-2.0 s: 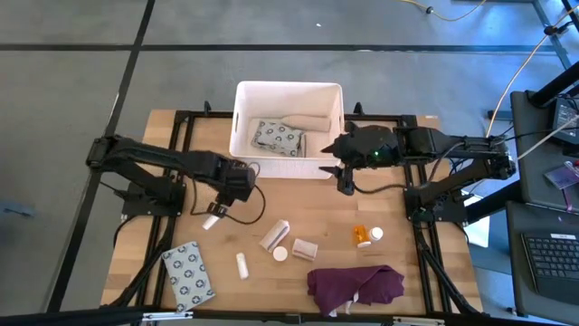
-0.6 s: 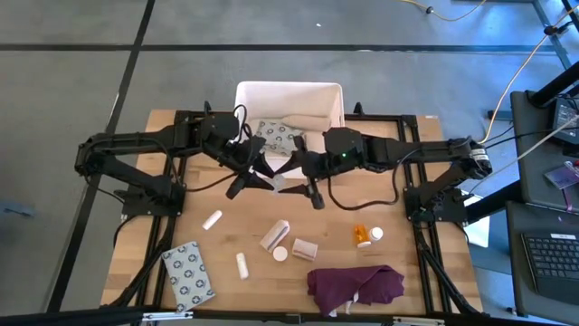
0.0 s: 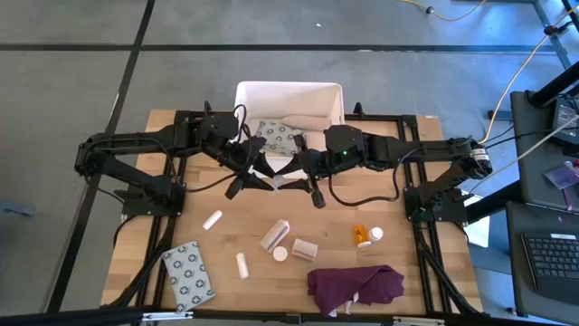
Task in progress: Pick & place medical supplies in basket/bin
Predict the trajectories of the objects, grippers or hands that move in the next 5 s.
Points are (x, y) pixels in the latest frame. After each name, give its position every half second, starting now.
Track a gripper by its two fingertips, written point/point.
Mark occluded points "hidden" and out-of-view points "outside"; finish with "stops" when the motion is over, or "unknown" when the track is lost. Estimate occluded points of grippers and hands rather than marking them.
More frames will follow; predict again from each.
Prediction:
small translucent container: (278, 183) (273, 166) (269, 126) (265, 144) (267, 150) (269, 155) hidden hidden hidden hidden hidden
robot's left gripper: (278, 180)/(273, 189) (261, 153)/(258, 165) (253, 137)/(251, 149) (251, 140)/(250, 152) (251, 141)/(250, 152) (251, 141)/(250, 152) (249, 143)/(247, 155) (247, 140)/(247, 152) stops
robot's right gripper: (277, 188)/(275, 178) (274, 156)/(274, 146) (268, 132)/(269, 125) (265, 151)/(265, 145) (267, 159)/(267, 153) (268, 163)/(268, 152) (264, 141)/(265, 127) (315, 179)/(318, 165) (362, 216)/(376, 207) (369, 237)/(383, 231) (368, 238)/(382, 233)

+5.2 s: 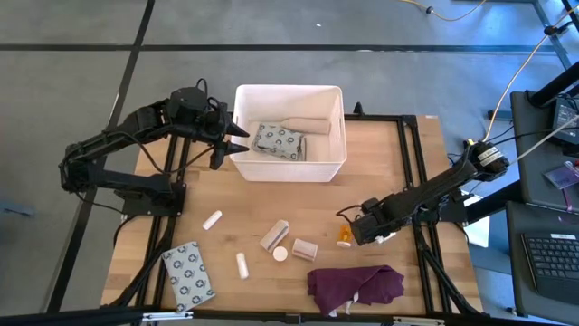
white pill bottle: (384, 236) hidden hidden hidden hidden (326, 174) (292, 118) (266, 123) (261, 139) (261, 145) (262, 152)
robot's right gripper: (370, 237)/(383, 231) (383, 240)/(385, 225) (387, 237)/(383, 223) (371, 238)/(370, 229) (346, 228)/(348, 219) (321, 181)/(324, 170) (289, 109)/(290, 98) (259, 127)/(260, 118) (258, 146)/(258, 139) (259, 155)/(259, 148) (258, 155)/(259, 146)

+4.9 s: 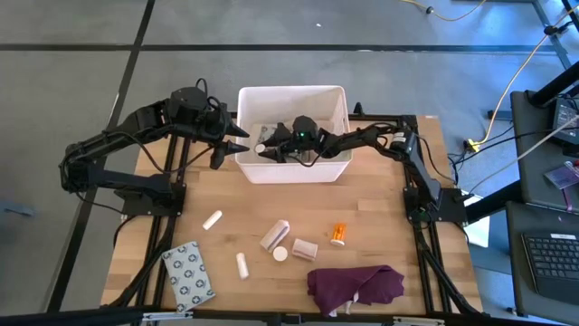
white gauze roll: (212, 220) (212, 220) (212, 220) (212, 220) (212, 220) (212, 220) (212, 220) (212, 220) (212, 221) (222, 193) (249, 163)
robot's left gripper: (249, 137)/(249, 149) (249, 137)/(249, 149) (248, 136)/(248, 148) (248, 136)/(248, 148) (245, 139)/(246, 151) (228, 170)/(230, 179) (220, 191)/(225, 200) (209, 210)/(215, 219) (207, 217)/(212, 223) (206, 211)/(207, 213) (263, 132)/(264, 135)
robot's right gripper: (258, 154)/(259, 146) (257, 154)/(258, 143) (255, 122)/(254, 107) (308, 174)/(306, 159) (348, 221)/(352, 207) (349, 229)/(353, 215) (344, 223)/(346, 209) stops

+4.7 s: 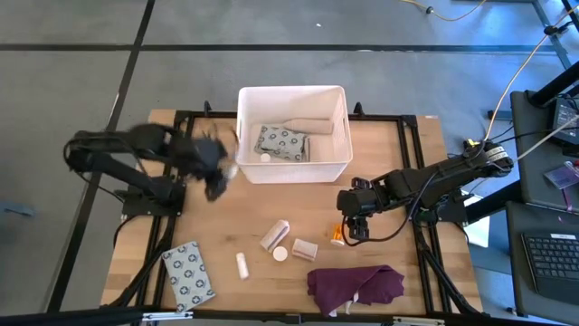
white gauze roll: (229, 174) (263, 155) (297, 137) hidden hidden hidden (307, 153) (309, 154) (306, 158) stops
robot's left gripper: (229, 179)/(230, 182) (278, 130)/(279, 133) (308, 127)/(309, 130) (313, 138)/(314, 140) (313, 141)/(313, 143) (313, 145)/(313, 148) (311, 141)/(312, 147) (318, 119)/(321, 127) (286, 105)/(287, 115) (238, 178)/(237, 186) (230, 201)/(230, 203)
robot's right gripper: (344, 223)/(346, 208) (339, 222)/(342, 208) (322, 214)/(325, 199) (322, 214)/(325, 199) (321, 214)/(324, 199) (321, 214)/(324, 199) (321, 214)/(324, 199) (323, 215)/(323, 199) (332, 213)/(330, 197) (320, 219)/(319, 203) (308, 256)/(307, 242)

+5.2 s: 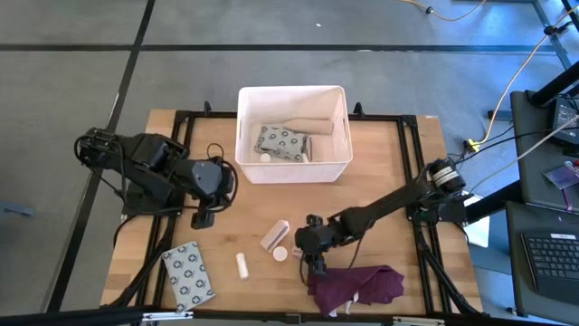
short beige bandage roll: (305, 250) hidden hidden hidden hidden hidden (324, 145) stops
robot's left gripper: (230, 204)/(230, 205) (230, 204)/(230, 206) (228, 210)/(228, 210) (233, 199)/(233, 199) (233, 197)/(233, 198) (235, 192)/(235, 193) (235, 190)/(235, 192) (239, 197)/(241, 203) (267, 209)/(271, 217) (273, 229)/(277, 236) (273, 237)/(277, 245)
robot's right gripper: (302, 261)/(302, 246) (302, 251)/(304, 240) (305, 237)/(304, 234) (296, 146)/(297, 142) (313, 149)/(313, 146) (309, 140)/(310, 137) (315, 137)/(316, 134) (319, 144)/(320, 135) (319, 141)/(322, 129) (319, 115)/(325, 103) (325, 112)/(332, 100)

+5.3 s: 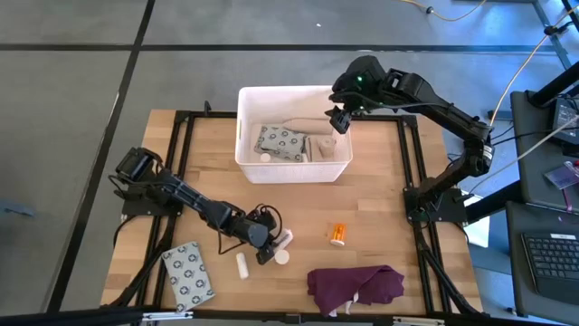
long wrapped bandage roll: (278, 243) (277, 239) (278, 225) (283, 173) (304, 141) (316, 127) (317, 136) (318, 142) stops
robot's left gripper: (275, 240)/(276, 245) (273, 241)/(273, 241) (275, 227)/(275, 227) (276, 170)/(276, 170) (296, 131)/(296, 131) (317, 122)/(317, 123) (319, 135)/(319, 135) (319, 139)/(319, 144) (321, 130)/(322, 140) (312, 103)/(313, 115) (284, 129)/(283, 142)
robot's right gripper: (326, 113)/(333, 102) (326, 113)/(333, 102) (326, 114)/(334, 103) (329, 137)/(333, 123) (342, 200)/(341, 185) (340, 239)/(336, 223) (339, 238)/(337, 222) (344, 242)/(342, 228) (359, 253)/(356, 239) (364, 254)/(360, 240) (354, 238)/(346, 224)

